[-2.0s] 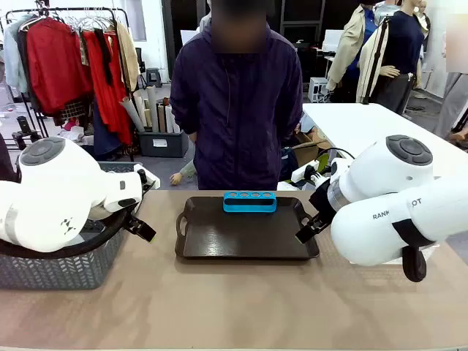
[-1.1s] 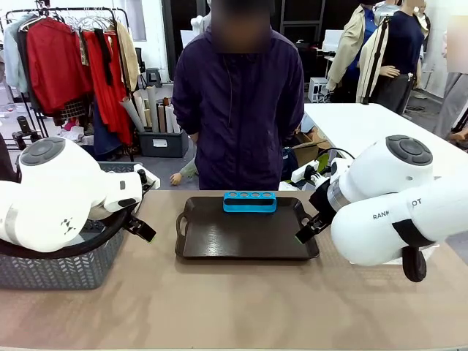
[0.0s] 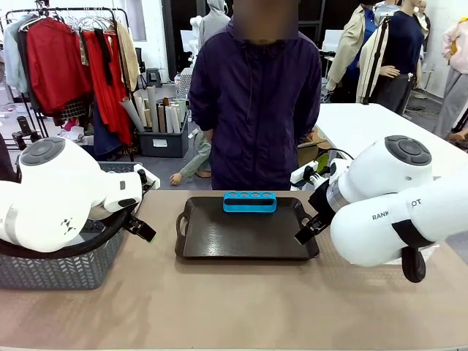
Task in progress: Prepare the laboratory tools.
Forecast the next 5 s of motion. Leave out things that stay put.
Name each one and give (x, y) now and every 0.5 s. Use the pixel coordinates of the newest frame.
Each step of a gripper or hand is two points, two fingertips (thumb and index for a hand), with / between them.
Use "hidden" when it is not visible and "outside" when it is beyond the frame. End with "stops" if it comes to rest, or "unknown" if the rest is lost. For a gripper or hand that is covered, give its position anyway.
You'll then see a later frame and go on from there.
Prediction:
hand on the left: outside outside outside (210, 196)/(205, 204) (221, 195)/(216, 203) (221, 195)/(216, 203) (218, 195)/(213, 203) (212, 196)/(208, 204) (207, 196)/(202, 204) stops
hand on the right: outside outside outside (307, 194)/(312, 202) (300, 195)/(304, 203) (300, 195)/(304, 203) (300, 194)/(304, 202) (301, 192)/(305, 201) (306, 184)/(311, 192) (331, 171)/(339, 174) (363, 203)/(376, 208)
robot's left gripper: (152, 240)/(128, 225) (158, 243)/(135, 228) (161, 223)/(141, 210) (161, 190)/(145, 178) (160, 159)/(144, 149) (160, 137)/(145, 127) (160, 130)/(144, 120) (152, 126)/(136, 116) (154, 127)/(137, 117) (154, 127)/(137, 117) (144, 130)/(129, 122)
robot's right gripper: (323, 223)/(300, 240) (308, 231)/(285, 248) (307, 222)/(285, 236) (315, 184)/(294, 198) (326, 153)/(309, 167) (342, 127)/(324, 136) (359, 119)/(343, 128) (363, 116)/(348, 126) stops

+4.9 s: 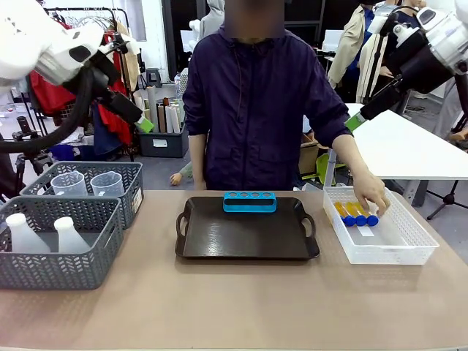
clear plastic measuring cup: (70, 189) (70, 189) (70, 189) (70, 189) (70, 189) (70, 189) (70, 189) (70, 189) (70, 189) (70, 189) (72, 170)
blue-capped tube of yellow liquid: (366, 214) (349, 181) (332, 148) (279, 79) (255, 24) (256, 4) (256, 4) (255, 17) (256, 70) (264, 150) (267, 185)
hand on the left: (205, 195)/(201, 203) (207, 195)/(203, 203) (209, 195)/(204, 203) (210, 195)/(205, 203) (209, 196)/(205, 204) (209, 197)/(204, 205) (207, 197)/(203, 205) (207, 197)/(203, 205) (208, 196)/(203, 204) (209, 195)/(205, 203) (215, 193)/(210, 201)
hand on the right: (367, 211)/(380, 216) (348, 175)/(360, 178) (329, 139)/(341, 140) (278, 66)/(285, 60) (263, 14)/(268, 10) outside outside (258, 5)/(262, 0) (253, 57)/(255, 46) (263, 142)/(261, 133) (267, 175)/(266, 168)
robot's left gripper: (150, 129)/(135, 121) (106, 137)/(90, 129) (68, 176)/(44, 168) (59, 197)/(33, 190) (61, 196)/(35, 188) (67, 197)/(42, 190) (67, 197)/(41, 191) (72, 200)/(46, 195) (67, 203)/(51, 200) (60, 202)/(56, 201) (60, 188)/(55, 187)

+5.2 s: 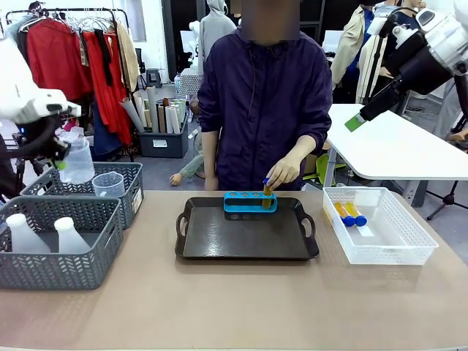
clear plastic measuring cup: (74, 161) (94, 118) (115, 79) (124, 81) (132, 83) (173, 106) (229, 146) (256, 185) (261, 190) (265, 197) (273, 212)
blue-capped tube of yellow liquid: (355, 214) (355, 214) (355, 214) (355, 214) (355, 214) (361, 210) (362, 192) (327, 122) (281, 59) (264, 29) (258, 7)
hand on the left: (217, 192)/(213, 200) (220, 193)/(216, 201) (221, 195)/(216, 203) (217, 193)/(213, 201) (214, 191)/(209, 200) (211, 191)/(207, 199) (210, 192)/(205, 200) (208, 193)/(204, 201) stops
hand on the right: (267, 184)/(268, 177) (282, 173)/(276, 167) (302, 193)/(306, 201) (325, 202)/(333, 209) (348, 211)/(359, 218) (361, 212)/(374, 216) (359, 191)/(374, 192) (320, 112)/(335, 106) (274, 46)/(287, 34) (269, 18)/(276, 8) (271, 1)/(276, 0)
robot's left gripper: (62, 171)/(58, 170) (75, 125)/(72, 123) (93, 83)/(91, 82) (93, 79)/(91, 78) (96, 81)/(94, 79) (171, 108)/(170, 107) (212, 148)/(212, 146) (236, 184)/(236, 181) (240, 186)/(240, 184) (243, 192)/(243, 189) (255, 210)/(256, 207)

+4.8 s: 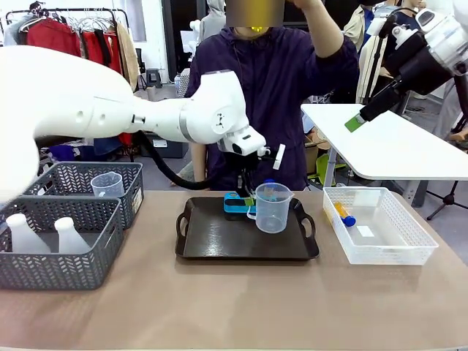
clear plastic measuring cup: (271, 208) (276, 217) (276, 223) stops
blue-capped tube of yellow liquid: (259, 9) (257, 4) (256, 3) (256, 4) (255, 22) (248, 99) (251, 162) (255, 186) (256, 193) stops
hand on the left: (207, 196)/(203, 204) (209, 196)/(205, 204) (209, 196)/(205, 204) (209, 196)/(204, 204) (208, 196)/(203, 204) (208, 195)/(204, 203) (209, 193)/(205, 202) (212, 192)/(207, 200) (217, 191)/(213, 199) stops
hand on the right: (271, 1)/(276, 0) outside outside outside (257, 12)/(250, 9) (249, 84)/(242, 82) (252, 150)/(246, 150) (256, 175)/(251, 178) (261, 151)/(252, 149) (298, 189)/(292, 189) (333, 178)/(341, 181)
robot's left gripper: (252, 205)/(252, 202) (256, 214)/(257, 211) (257, 221)/(259, 214) (254, 221)/(258, 206) (235, 202)/(238, 185) (194, 176)/(192, 161) (148, 166)/(132, 151) (95, 186)/(69, 172) (51, 219)/(24, 204) (47, 220)/(20, 205) (51, 224)/(22, 213)

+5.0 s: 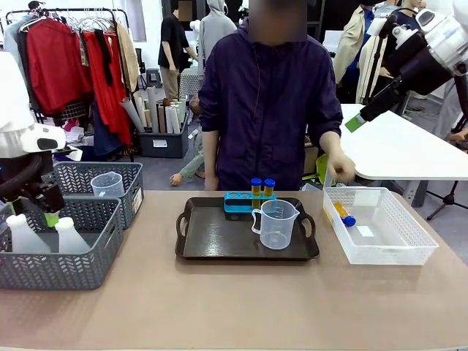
translucent white conical flask: (26, 241) (26, 241) (26, 241) (26, 241) (28, 234) (38, 198) (48, 163) (67, 125) (107, 108) (156, 128) (198, 147)
blue-capped tube of yellow liquid: (344, 214) (344, 214) (339, 175) (278, 104) (253, 58) (254, 37) (254, 16) (254, 3) (254, 11) (254, 33) (252, 64)
hand on the left: (217, 190)/(213, 198) (211, 189)/(207, 197) (208, 191)/(203, 199) (205, 193)/(201, 201) (206, 195)/(201, 203) (206, 195)/(202, 203) stops
hand on the right: (333, 178)/(341, 181) (345, 216)/(358, 223) (334, 172)/(351, 172) (272, 92)/(281, 86) (255, 54)/(254, 40) outside outside outside outside outside (254, 50)/(251, 38)
robot's left gripper: (51, 224)/(22, 213) (46, 214)/(13, 208) (34, 218)/(0, 214) (33, 227)/(1, 224) (27, 229)/(12, 228) (28, 223)/(13, 222) (34, 167)/(19, 164) (75, 109)/(63, 103) (100, 78)/(90, 72) (166, 99)/(157, 96) (199, 136)/(191, 134)

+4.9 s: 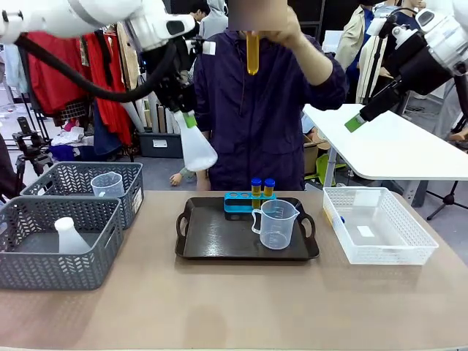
translucent white conical flask: (195, 143) (208, 163) (213, 175) (203, 176) (192, 179) (184, 189) (201, 200) (219, 211) (225, 216) (219, 217) (216, 220)
blue-capped tube of yellow liquid: (253, 50) (246, 119) (242, 166) (243, 181) (244, 193) stops
blue-capped tube of yellow liquid: (334, 215) (334, 215) (334, 215) (334, 215) (334, 215) (334, 215) (334, 215) (335, 215) (340, 209) (345, 170) (300, 89)
hand on the left: (209, 193)/(205, 201) (210, 192)/(205, 200) (210, 192)/(206, 200) (212, 192)/(207, 200) (214, 191)/(210, 199) (218, 191)/(214, 199) (217, 192)/(213, 200) (215, 191)/(211, 199) (210, 190)/(206, 198) (208, 191)/(204, 199) (207, 193)/(202, 201)
hand on the right: (256, 35)/(252, 23) (247, 108)/(245, 97) (244, 154)/(241, 144) (250, 157)/(244, 150) (266, 166)/(260, 163) (308, 191)/(313, 197) (313, 189)/(319, 194) (334, 188)/(342, 192) (340, 207)/(352, 216) (340, 163)/(356, 162) (298, 78)/(307, 68)
robot's left gripper: (194, 128)/(186, 126) (213, 155)/(205, 155) (210, 157)/(203, 157) (211, 158)/(203, 158) (188, 162)/(181, 160) (180, 174)/(173, 170) (202, 187)/(196, 182) (222, 198)/(217, 192) (228, 206)/(225, 198) (222, 208)/(218, 200) (219, 211)/(216, 203)

